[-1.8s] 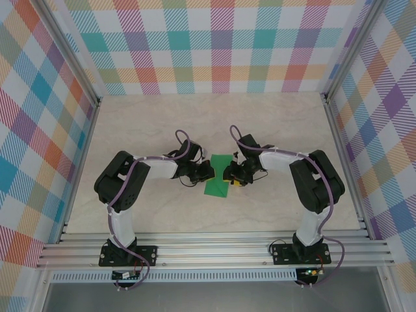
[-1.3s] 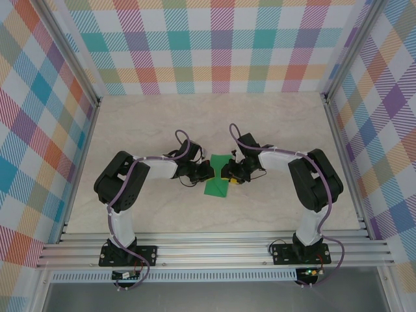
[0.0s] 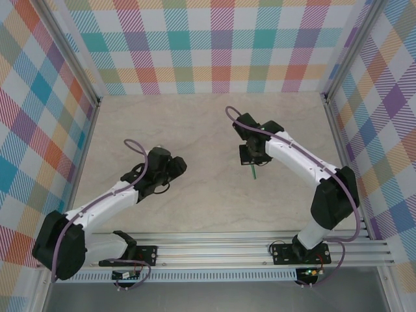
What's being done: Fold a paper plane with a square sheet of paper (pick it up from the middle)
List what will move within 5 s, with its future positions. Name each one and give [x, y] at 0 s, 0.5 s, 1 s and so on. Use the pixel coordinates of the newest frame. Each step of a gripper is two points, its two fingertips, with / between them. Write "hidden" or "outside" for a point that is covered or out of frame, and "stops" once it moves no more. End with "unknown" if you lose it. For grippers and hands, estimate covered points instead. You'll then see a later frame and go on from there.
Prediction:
green folded paper: [251, 160] [233, 174] [216, 173] stops
robot's left gripper: [173, 170]/[183, 164] [151, 175]/[162, 166] [151, 178]/[161, 169] [190, 171]/[192, 170] [206, 174]/[207, 173] [206, 175]/[206, 175] stops
robot's right gripper: [252, 160]/[252, 160] [229, 178]/[231, 177] [202, 178]/[209, 177] [228, 169]/[236, 171] [225, 170]/[233, 172] [223, 174]/[230, 177] [219, 165]/[227, 167] [219, 168]/[226, 171] [220, 176]/[227, 179] [218, 169]/[223, 171] [220, 170]/[221, 171]

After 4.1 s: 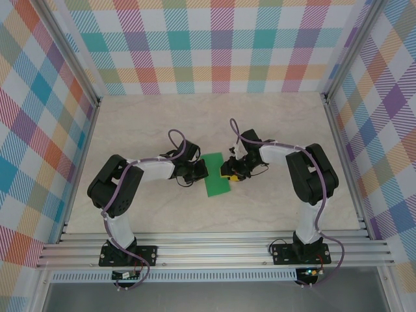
robot's left gripper: [207, 175]/[207, 175] [207, 176]/[207, 176] [206, 177]/[209, 176] [210, 184]/[225, 190] [216, 185]/[230, 194] [219, 186]/[222, 187] [217, 186]/[218, 186] [216, 185]/[216, 185] [213, 184]/[213, 184] [209, 181]/[210, 181] [208, 182]/[208, 182]
robot's right gripper: [220, 176]/[226, 179] [218, 168]/[223, 170] [221, 170]/[221, 170] [220, 171]/[220, 171] [220, 171]/[220, 171] [221, 171]/[221, 171] [222, 172]/[225, 173] [223, 161]/[225, 161] [218, 166]/[219, 167] stops

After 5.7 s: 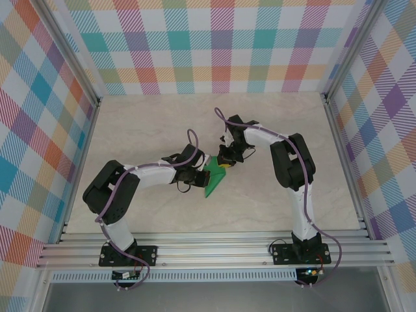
robot's right gripper: [219, 166]/[220, 167] [219, 166]/[220, 167] [219, 166]/[220, 167] [219, 166]/[220, 167] [220, 161]/[222, 162] [214, 174]/[215, 174] [215, 177]/[216, 178] [215, 178]/[217, 178] [220, 173]/[222, 173] stops

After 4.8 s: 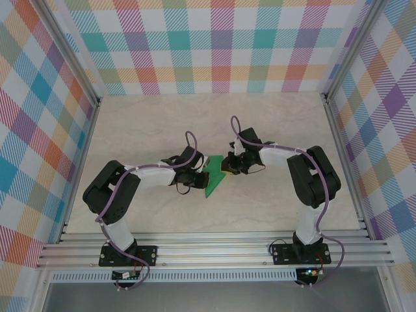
robot's right gripper: [221, 170]/[222, 171] [222, 174]/[223, 175] [217, 176]/[217, 176] [216, 180]/[217, 181] [214, 182]/[215, 183] [213, 185]/[214, 185] [210, 188]/[210, 189] [209, 190]/[210, 190] [207, 193]/[208, 193] [207, 194]/[208, 194] [205, 196]/[205, 196]

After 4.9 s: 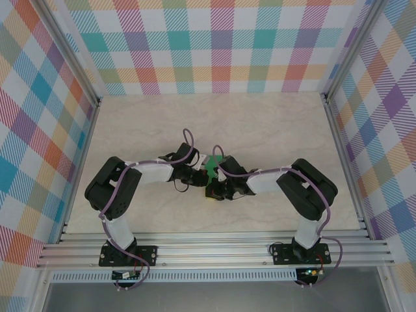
robot's left gripper: [207, 182]/[207, 182] [205, 181]/[206, 182] [199, 174]/[206, 175] [203, 177]/[205, 177] [208, 180]/[208, 180] [208, 179]/[208, 179] [207, 179]/[207, 179] [207, 179]/[207, 179] [203, 175]/[208, 175] [195, 178]/[203, 178] [199, 190]/[211, 193]
robot's right gripper: [205, 196]/[206, 196] [210, 190]/[211, 191] [212, 173]/[213, 174] [214, 178]/[215, 178] [214, 177]/[215, 178] [223, 170]/[229, 172] [221, 173]/[227, 176] [218, 173]/[223, 176] [219, 174]/[220, 174] [220, 177]/[220, 177] [220, 178]/[221, 179]

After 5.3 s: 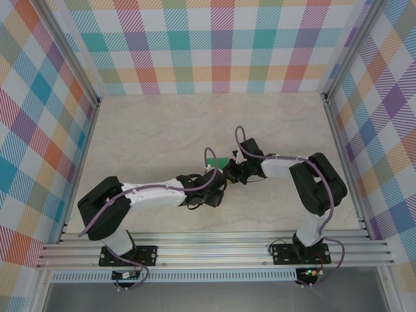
robot's left gripper: [207, 191]/[218, 196] [207, 191]/[216, 195] [205, 190]/[211, 193] [205, 190]/[212, 193] [207, 191]/[212, 193] [207, 191]/[210, 193] [209, 192]/[209, 192] stops
robot's right gripper: [220, 178]/[220, 178] [219, 175]/[219, 176] [219, 176]/[220, 176] [219, 175]/[219, 175] [219, 176]/[219, 176] [219, 176]/[219, 176] [218, 175]/[221, 177] [220, 169]/[225, 171] [214, 173]/[216, 174] [208, 172]/[209, 173] [207, 173]/[209, 174]

